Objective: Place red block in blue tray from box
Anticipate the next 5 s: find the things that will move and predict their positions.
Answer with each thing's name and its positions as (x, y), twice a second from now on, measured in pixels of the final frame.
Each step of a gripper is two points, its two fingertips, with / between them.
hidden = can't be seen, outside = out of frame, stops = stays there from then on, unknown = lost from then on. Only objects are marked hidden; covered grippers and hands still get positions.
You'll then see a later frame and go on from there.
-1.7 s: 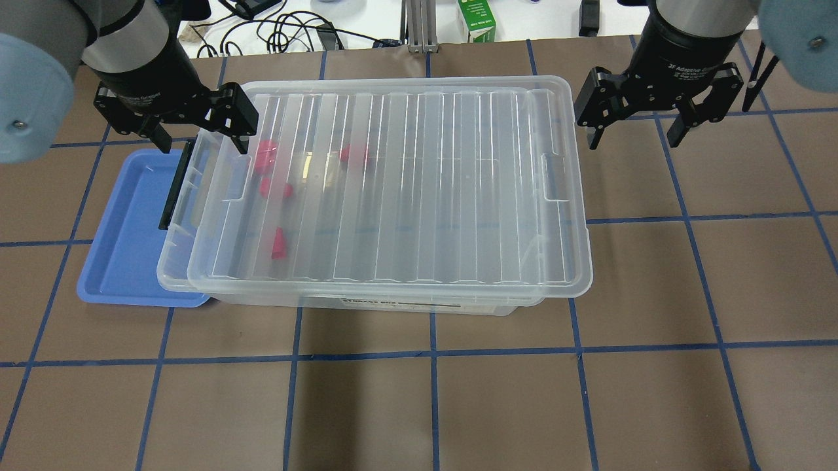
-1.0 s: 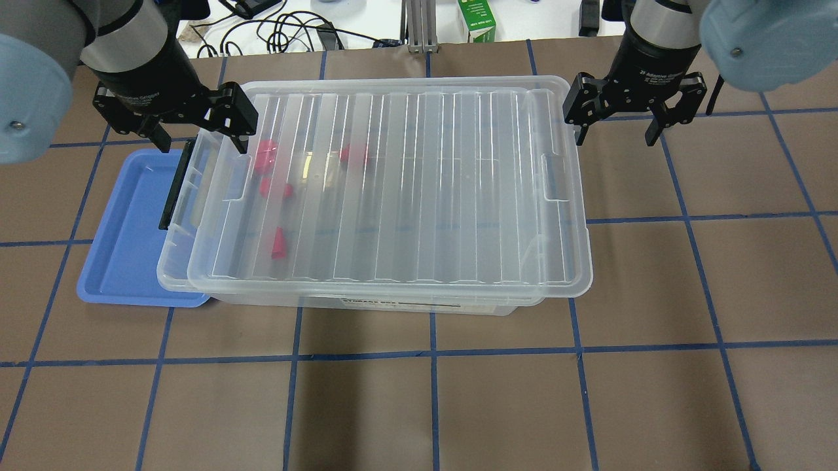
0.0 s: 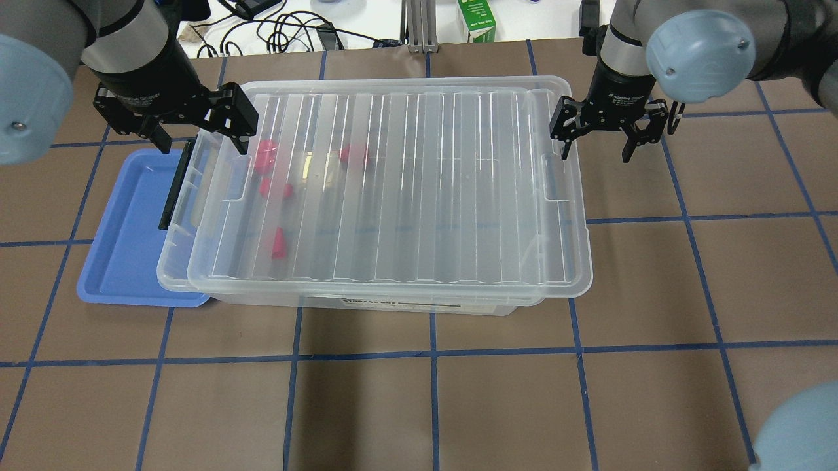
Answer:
clear plastic box lid: (397, 184) (398, 184) (404, 184) (421, 183) (439, 182) (455, 183) (472, 184) (486, 184) (500, 184) stops
robot's right gripper: (566, 154)/(622, 158) (566, 159)/(621, 162) (579, 158)/(634, 161) (599, 152)/(655, 155) (611, 152)/(669, 150) (621, 153)/(678, 147) (644, 153)/(702, 144) (661, 153)/(719, 142) (679, 153)/(737, 141) (684, 132)/(747, 122) (700, 119)/(774, 114)

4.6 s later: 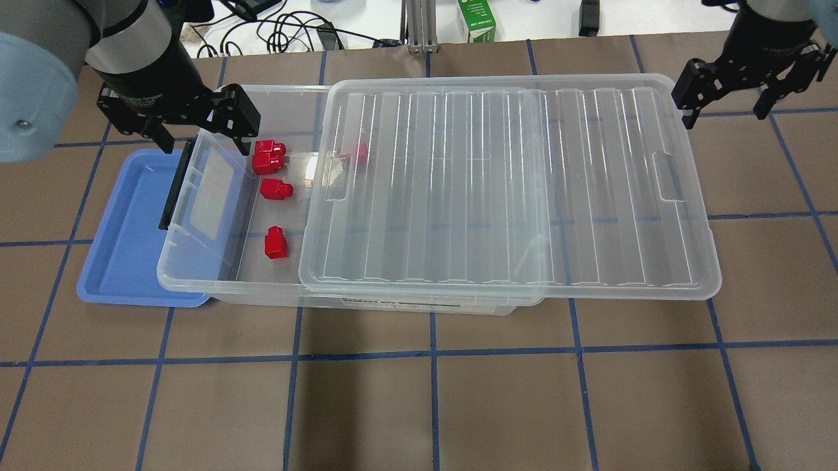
robot's left gripper: (174, 147)/(243, 148) (175, 150)/(243, 151) (174, 167)/(237, 170) (198, 197)/(255, 195) (215, 218)/(268, 213) (232, 229)/(283, 224) (244, 236)/(293, 230) (248, 244)/(295, 239) (254, 252)/(300, 246) (263, 255)/(299, 249) (271, 249)/(287, 247)
robot's right gripper: (686, 127)/(752, 117) (699, 121)/(773, 116) (691, 124)/(763, 120) stops

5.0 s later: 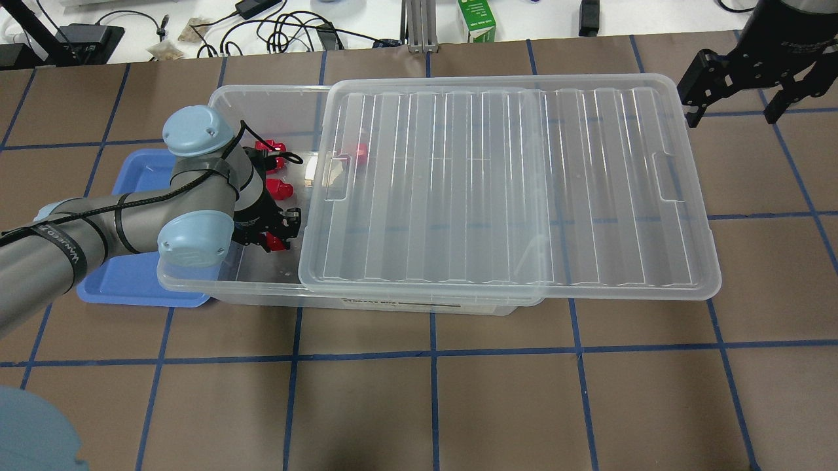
clear plastic box lid: (507, 184) (507, 184) (507, 184) (507, 184) (507, 184) (507, 184) (501, 184) (494, 184) (483, 184) (468, 184) (428, 184)
red block: (275, 238) (253, 222) (207, 175) (133, 156) (122, 168) (145, 204) (152, 208) (158, 212) stops
robot's left gripper: (271, 249)/(287, 246) (255, 238)/(272, 235) (203, 186)/(224, 184) (120, 168)/(141, 168) (121, 187)/(138, 187) (141, 213)/(157, 213) (146, 220)/(161, 219) (127, 211)/(157, 210) (89, 184)/(138, 182) (98, 145)/(157, 145) (152, 143)/(219, 146)
robot's right gripper: (692, 122)/(765, 118) (693, 123)/(765, 119) (692, 124)/(764, 121) (693, 128)/(763, 123) (722, 136)/(790, 136) (720, 156)/(784, 158) (708, 162)/(769, 164) (694, 165)/(754, 165) (670, 163)/(728, 161) (649, 162)/(706, 158) (616, 162)/(672, 159)

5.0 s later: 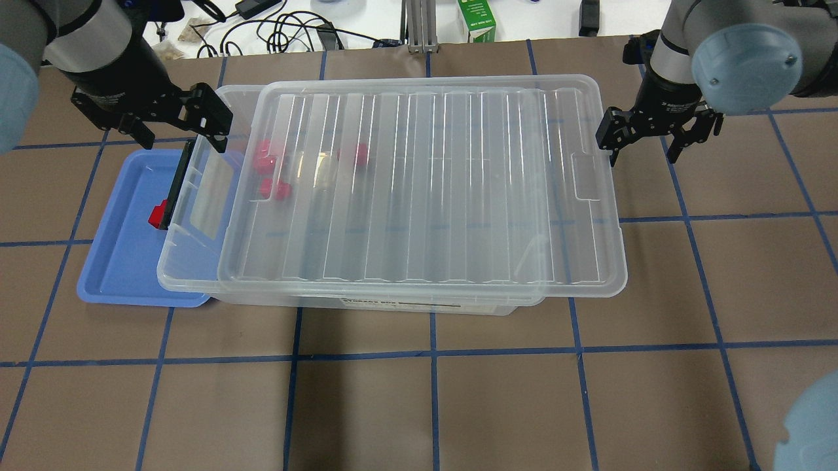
clear plastic box lid: (427, 184) (406, 186) (390, 187) stops
robot's left gripper: (154, 144)/(220, 147) (181, 146)/(251, 150) (176, 148)/(243, 148) stops
robot's right gripper: (615, 162)/(671, 159) (588, 165)/(644, 162) (575, 166)/(631, 163) (574, 166)/(630, 163) (579, 154)/(636, 151) (585, 123)/(647, 123) (603, 128)/(673, 127) (606, 142)/(678, 141) stops

